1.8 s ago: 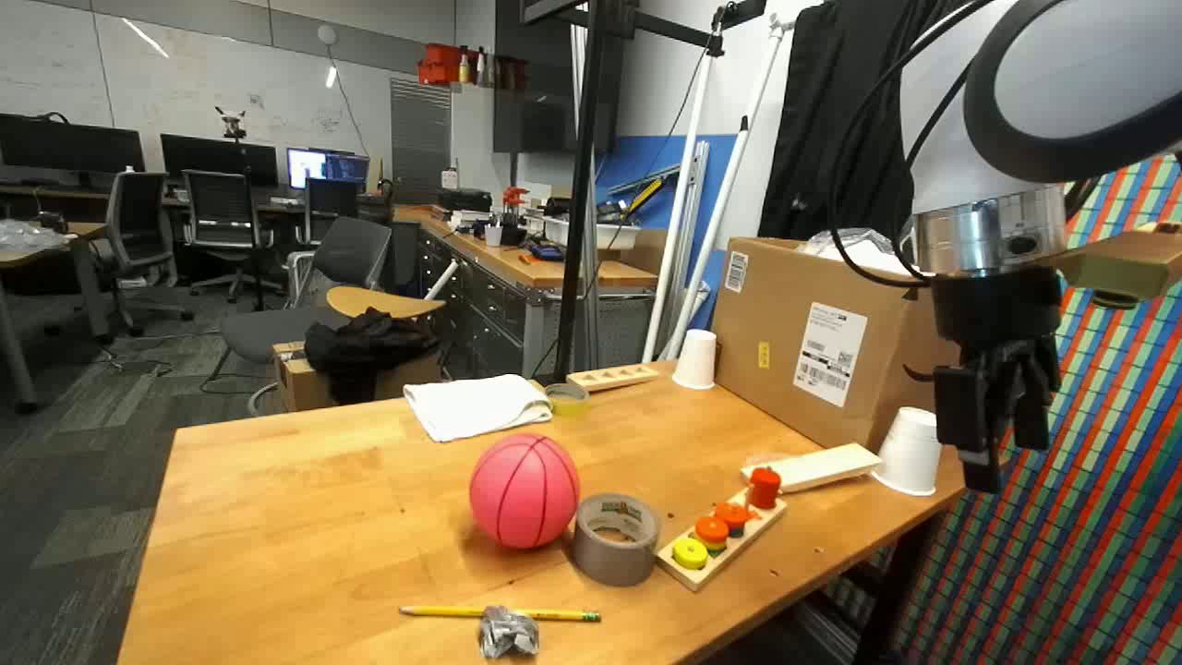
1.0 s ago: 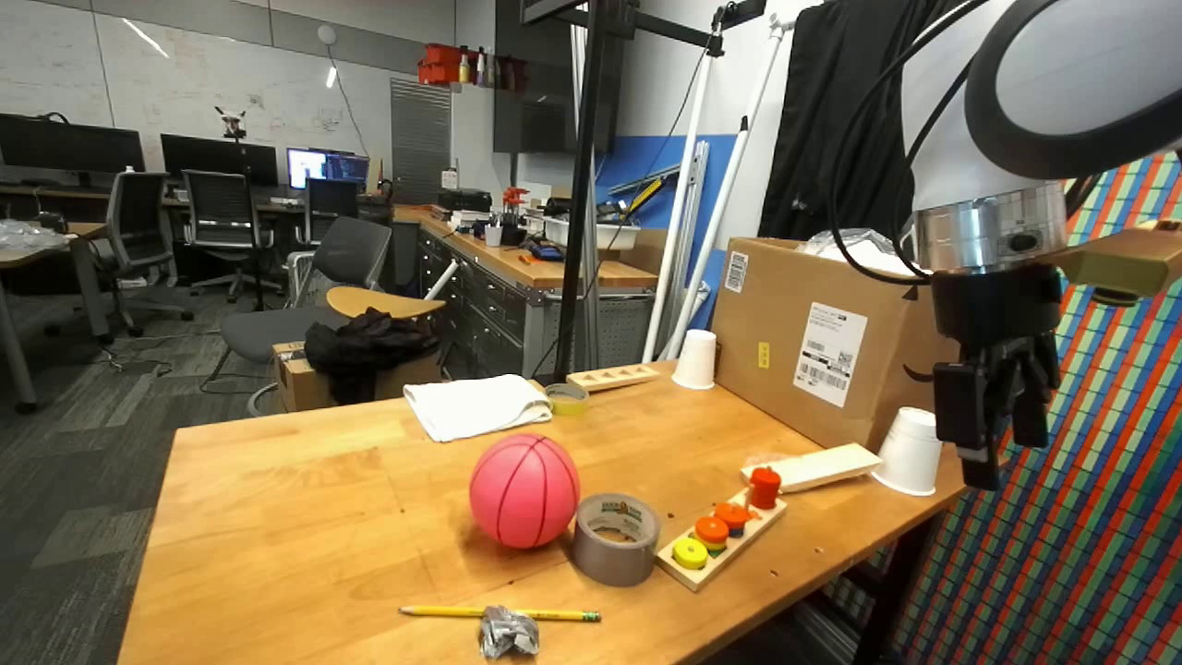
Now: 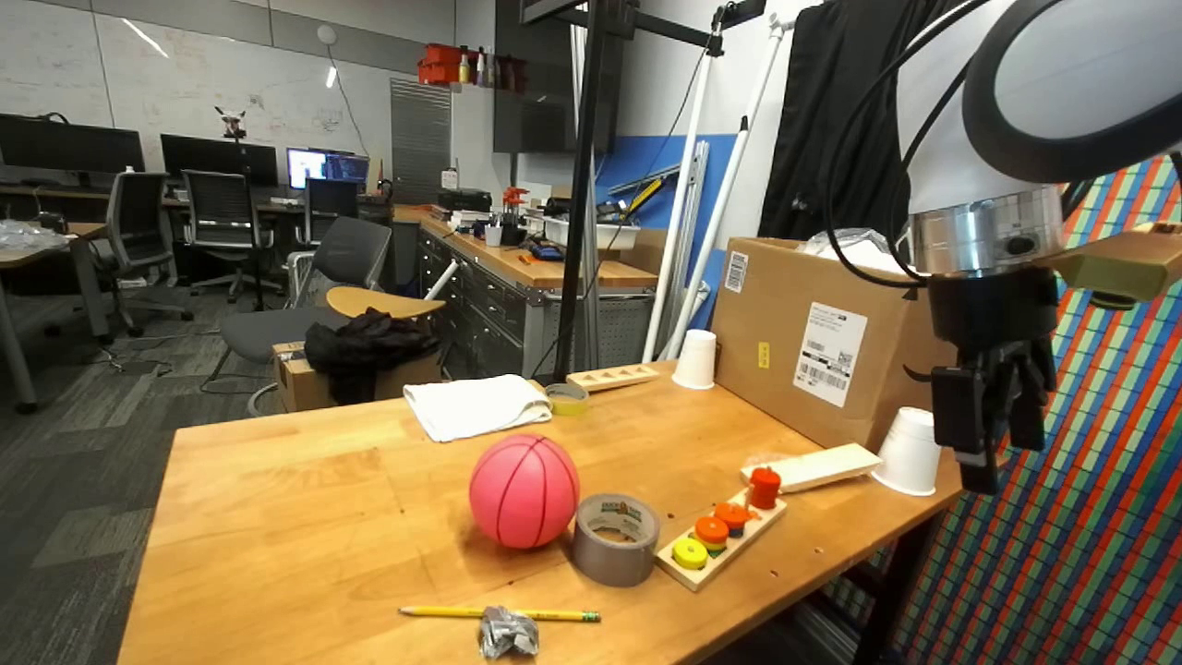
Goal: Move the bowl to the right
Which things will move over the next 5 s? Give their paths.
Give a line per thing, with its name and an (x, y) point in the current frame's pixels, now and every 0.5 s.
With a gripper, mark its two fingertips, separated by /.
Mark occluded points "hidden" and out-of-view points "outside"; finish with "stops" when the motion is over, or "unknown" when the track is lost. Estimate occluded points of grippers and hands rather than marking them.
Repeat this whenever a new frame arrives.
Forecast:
small pink basketball: (524, 491) (524, 491) (524, 491) (524, 491) (524, 491) (524, 491) (524, 491) (527, 491) (558, 478) (589, 457) (580, 461)
gripper: (1027, 444)/(984, 485) (909, 426)/(867, 487) (727, 400)/(670, 462) (543, 387)/(476, 438) (378, 418)/(310, 488) (329, 449)/(305, 525) (392, 477)/(423, 533) (449, 497)/(499, 541) (510, 446)/(556, 492) (607, 368)/(641, 416) (628, 369)/(652, 433)

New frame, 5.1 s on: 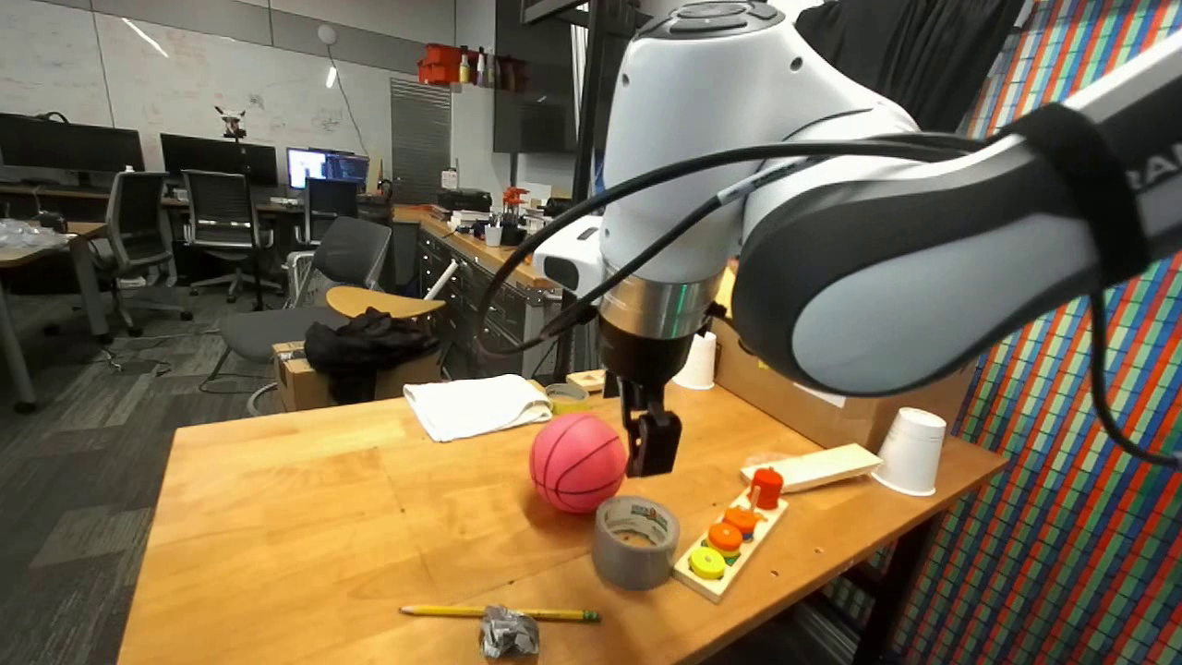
small pink basketball: (578, 462) (541, 492) (513, 526) (523, 526) (537, 506) (538, 490) (546, 488) (558, 484) (579, 464) (569, 472) (547, 508)
gripper: (611, 395)/(635, 467) (528, 448)/(561, 547) (472, 441)/(501, 540) (377, 474)/(405, 574) (341, 515)/(389, 598) (428, 482)/(492, 530) (451, 502)/(517, 542) (514, 469)/(571, 504) (562, 393)/(612, 435) (616, 386)/(662, 438) (568, 418)/(614, 489)

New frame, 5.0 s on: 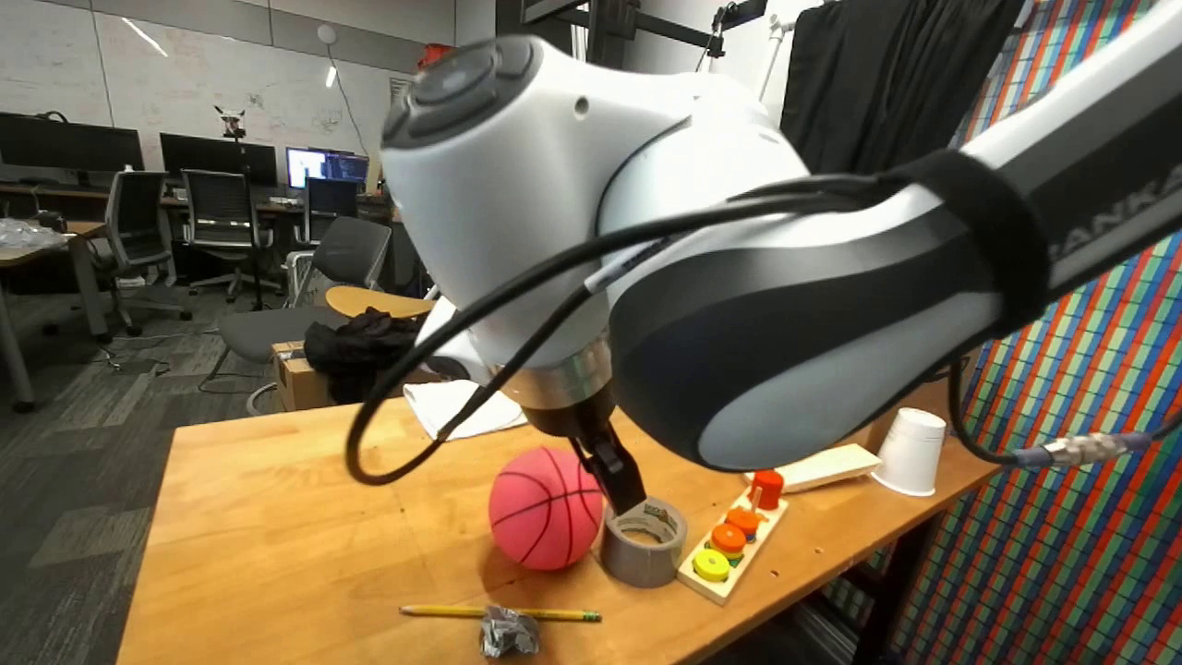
small pink basketball: (547, 508) (528, 520) (524, 504) hidden hidden hidden (540, 493) (549, 485) (587, 460) (634, 456) (667, 460)
gripper: (568, 418)/(614, 489) (473, 475)/(522, 573) (460, 532)/(508, 636) (472, 580)/outside (495, 561)/(521, 647) (538, 533)/(554, 597) (534, 547)/(544, 606) (542, 525)/(541, 582) (655, 461)/(646, 511) (742, 425)/(724, 476) (705, 435)/(687, 499)

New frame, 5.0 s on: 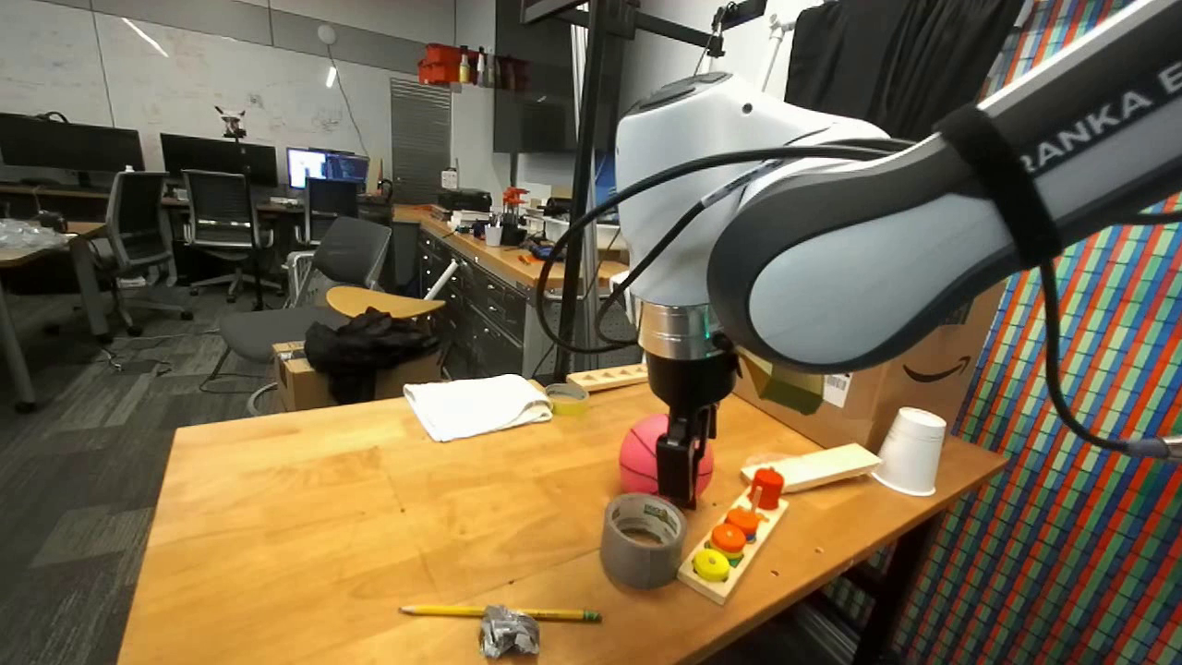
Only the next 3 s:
small pink basketball: (667, 460) (685, 466) (691, 471) (696, 469) (704, 440) (713, 401) (709, 373)
gripper: (705, 435)/(687, 499) (678, 484)/(655, 554) (655, 500)/(627, 564) (667, 512)/(640, 563) (705, 397)/(685, 437) (723, 279)/(707, 327) (700, 330)/(692, 393)

